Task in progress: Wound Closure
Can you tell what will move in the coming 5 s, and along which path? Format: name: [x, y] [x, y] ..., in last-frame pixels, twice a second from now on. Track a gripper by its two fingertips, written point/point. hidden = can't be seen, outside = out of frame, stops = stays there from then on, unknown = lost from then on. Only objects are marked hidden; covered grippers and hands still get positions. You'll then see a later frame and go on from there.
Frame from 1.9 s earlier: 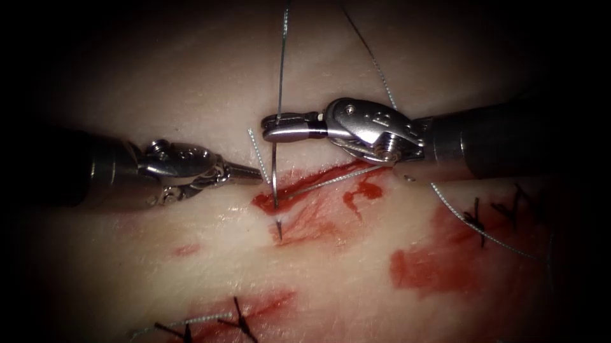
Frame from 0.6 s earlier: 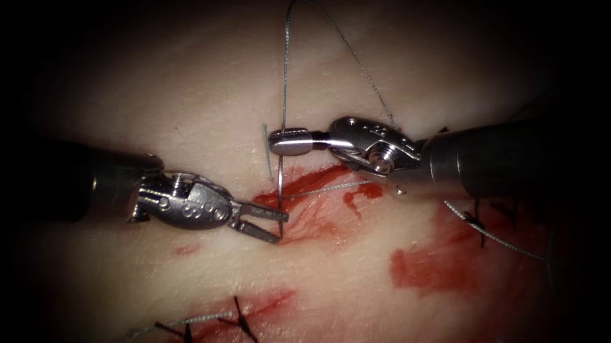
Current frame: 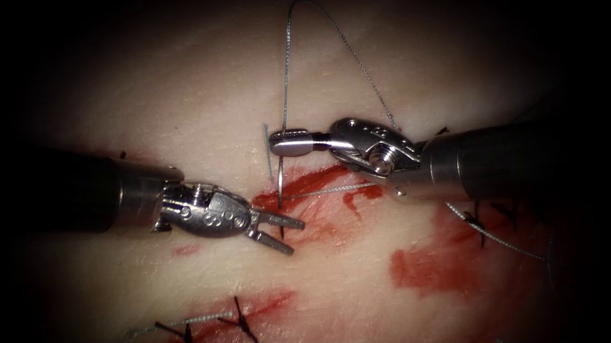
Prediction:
curved suture needle: [281, 185] [282, 205] [246, 166] [200, 112] [154, 58] [145, 54] [144, 61] [147, 89] [162, 156] [173, 154] [169, 148]
grey suture thread: [346, 129] [348, 141] [342, 149] [334, 156] [326, 162] [317, 172] [308, 182] [298, 193] [291, 200] [291, 200] [302, 204]
left gripper: [305, 226]/[293, 252] [311, 230]/[308, 243] [272, 176]/[271, 186] [222, 109]/[221, 118] [171, 41]/[171, 50] [162, 38]/[162, 47] [163, 50]/[163, 60] [167, 82]/[165, 93] [181, 149]/[178, 159] [193, 149]/[189, 158] [191, 142]/[187, 152]
right gripper: [269, 136]/[270, 147] [281, 118]/[272, 163] [279, 154]/[273, 194] [274, 203]/[274, 230] [269, 252]/[276, 265] [300, 256]/[305, 265] [339, 248]/[341, 256] [366, 228]/[360, 241] [326, 201]/[312, 220] [280, 220]/[278, 226] [337, 226]/[336, 232]

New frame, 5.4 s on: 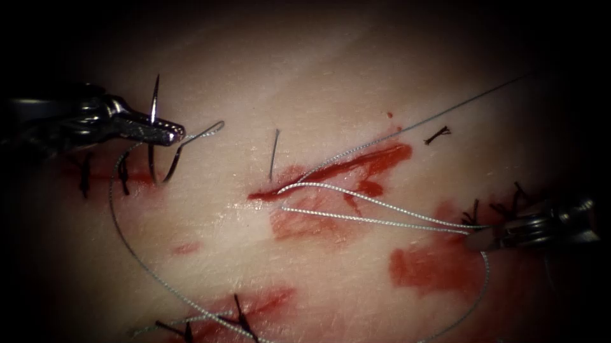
curved suture needle: [162, 136] [162, 136] [172, 139] [176, 142] [178, 143] [178, 143] [178, 144] [178, 144] [179, 145] [186, 148] [187, 148]
grey suture thread: [325, 212] [344, 212] [344, 212] [344, 212] [344, 211] [344, 210] [344, 210] [346, 212] [349, 212] stops
left gripper: [184, 130]/[181, 139] [185, 130]/[182, 139] [195, 131]/[191, 141] [200, 135]/[196, 144] [202, 137]/[199, 146] [203, 137]/[199, 147] [203, 137]/[199, 147] [203, 137]/[200, 147] [205, 139]/[201, 149] [212, 146]/[208, 156] [213, 146]/[209, 156]
right gripper: [468, 237]/[467, 244] [561, 215]/[558, 234] [399, 165]/[382, 202] [318, 198]/[300, 231] [295, 220]/[281, 239] [303, 225]/[297, 232] [299, 222]/[291, 231] [347, 219]/[340, 226] [427, 218]/[422, 224] [556, 223]/[550, 232] [540, 206]/[526, 224]

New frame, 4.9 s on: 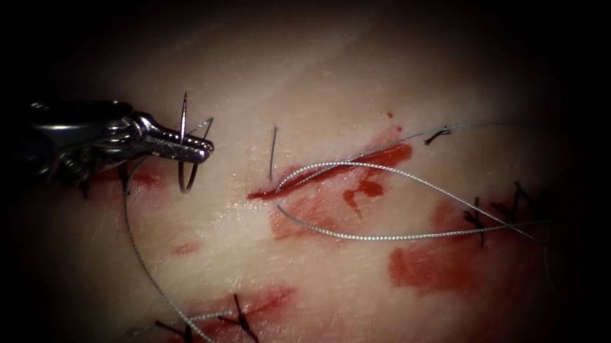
right gripper: [567, 206]/[554, 224] [430, 206]/[414, 224] [309, 208]/[290, 226] [301, 220]/[289, 232] [371, 230]/[367, 236] outside outside outside [478, 183]/[457, 194] [319, 210]/[304, 226] [303, 213]/[288, 229]

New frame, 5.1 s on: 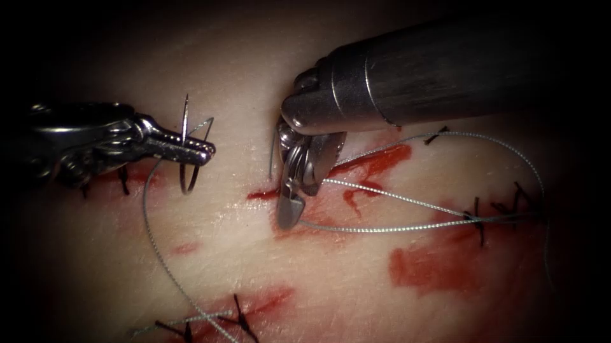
grey suture thread: [353, 215] [342, 212] [332, 208] [324, 216] [316, 227] [298, 221] [290, 215] [303, 216] [310, 217] stops
right gripper: [300, 213]/[284, 230] [386, 230]/[376, 242] [473, 247]/[467, 255] [523, 248]/[518, 255] [565, 244]/[560, 251] [465, 204]/[458, 210] [411, 160]/[412, 173] [481, 123]/[502, 157] [509, 94]/[544, 133] [418, 120]/[427, 141] [313, 194]/[284, 207]

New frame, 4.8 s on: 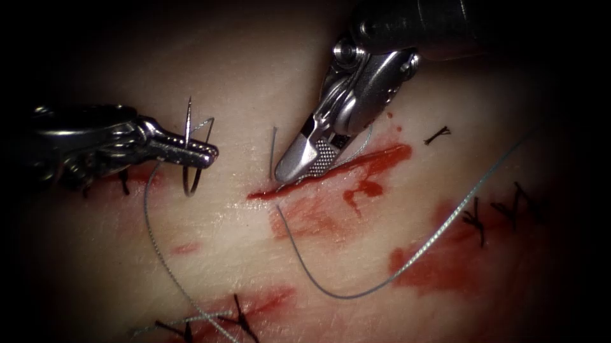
curved suture needle: [191, 152] [193, 152] [195, 152] [195, 153] [195, 153] [195, 153] [195, 153] [195, 153] [198, 157] [184, 160] [137, 154]
grey suture thread: [310, 217] [310, 217] [311, 217] [316, 219] [323, 222] [329, 224] [334, 224] [334, 225] [332, 235] [323, 241] [308, 224]
left gripper: [218, 150]/[214, 160] [220, 150]/[216, 160] [221, 151]/[218, 161] [221, 151]/[218, 161] [221, 152]/[218, 162] [221, 152]/[217, 163] [221, 152]/[217, 163] [221, 152]/[217, 163] [225, 159]/[221, 170] [205, 172]/[202, 184] [142, 179]/[139, 191]
right gripper: [309, 175]/[279, 183] [320, 223]/[291, 243] [309, 221]/[285, 237] [310, 225]/[304, 231] [401, 218]/[396, 225] [512, 220]/[507, 227] [548, 220]/[543, 227] [579, 220]/[574, 227] [594, 221]/[589, 228] outside [414, 142]/[400, 178]

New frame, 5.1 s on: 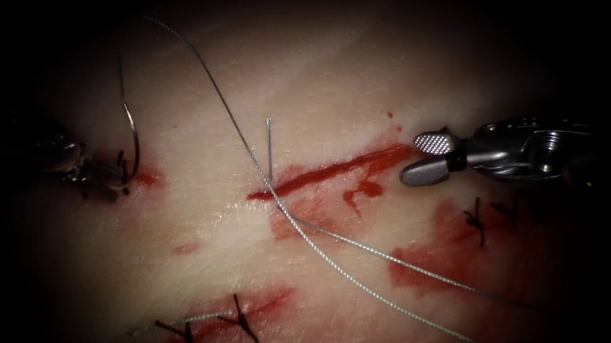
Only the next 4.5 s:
curved suture needle: [128, 152] [132, 160] [134, 183] hidden hidden hidden hidden hidden [134, 183] hidden
left gripper: [129, 181]/[126, 192] [140, 132]/[142, 169] [330, 261]/[339, 322] [412, 269]/[416, 317] [493, 276]/[492, 313] [538, 279]/[534, 310] [530, 278]/[526, 311] [517, 273]/[514, 306] [494, 251]/[490, 286] [512, 274]/[501, 321]
right gripper: [414, 142]/[400, 178] [432, 126]/[417, 155] [467, 102]/[453, 132] [479, 101]/[465, 130] [490, 100]/[477, 128] [497, 100]/[483, 127] [496, 103]/[481, 129] [495, 95]/[481, 121] [494, 73]/[480, 98] [489, 74]/[473, 98]

